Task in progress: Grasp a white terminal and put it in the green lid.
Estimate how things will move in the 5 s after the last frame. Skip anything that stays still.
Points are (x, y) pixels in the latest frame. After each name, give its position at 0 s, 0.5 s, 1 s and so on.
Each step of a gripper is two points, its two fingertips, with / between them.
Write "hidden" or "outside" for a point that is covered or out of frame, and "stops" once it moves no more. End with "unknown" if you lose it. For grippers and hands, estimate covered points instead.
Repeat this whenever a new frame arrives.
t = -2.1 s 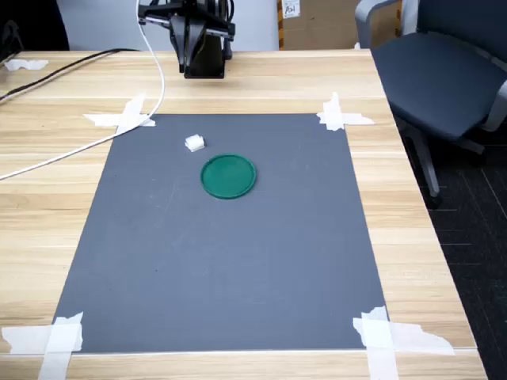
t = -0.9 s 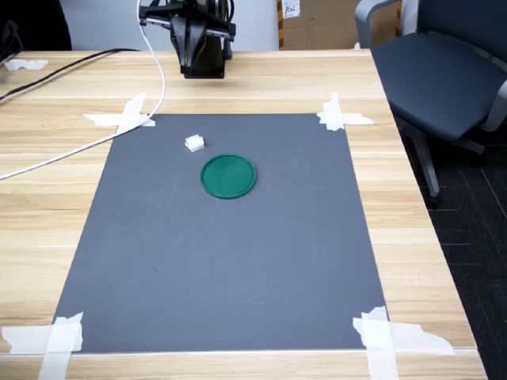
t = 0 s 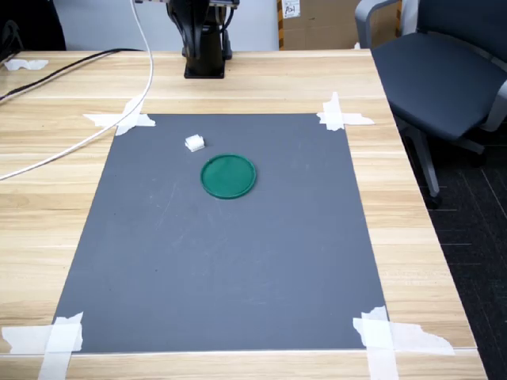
gripper: (197, 59)/(197, 59) (198, 64)/(198, 64) (206, 68)/(206, 68) (213, 73)/(208, 76) (215, 87)/(187, 101) (214, 94)/(183, 108) (198, 100)/(168, 114) (201, 107)/(174, 122) (202, 113)/(175, 129) (202, 125)/(176, 141) (205, 130)/(180, 147)

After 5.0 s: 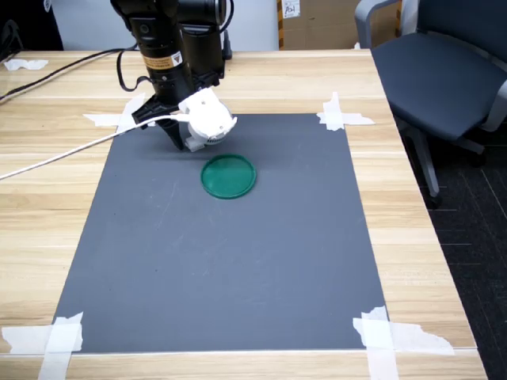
white terminal block: (195, 143) (195, 143) (195, 144) (193, 129) (193, 105) (201, 105) (216, 127) (231, 150) (229, 158) (227, 167) (224, 175)
gripper: (205, 130)/(180, 147) (207, 133)/(181, 150) (202, 137)/(187, 147) (199, 125)/(183, 134) (203, 99)/(184, 108) (204, 95)/(183, 105) (207, 120)/(188, 132) (235, 140)/(221, 155) (231, 159)/(218, 174) (229, 157)/(217, 172) (234, 151)/(214, 173)

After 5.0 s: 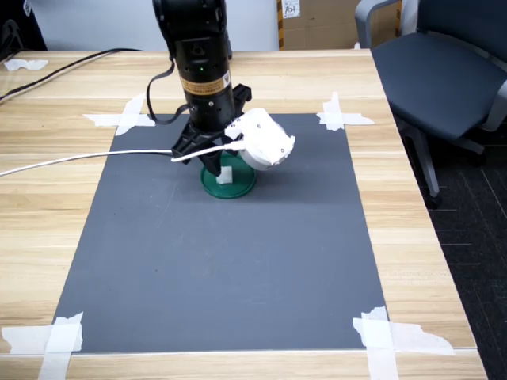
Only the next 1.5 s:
gripper: (234, 151)/(214, 173) (228, 114)/(207, 126) (210, 72)/(210, 72) (203, 47)/(203, 47)

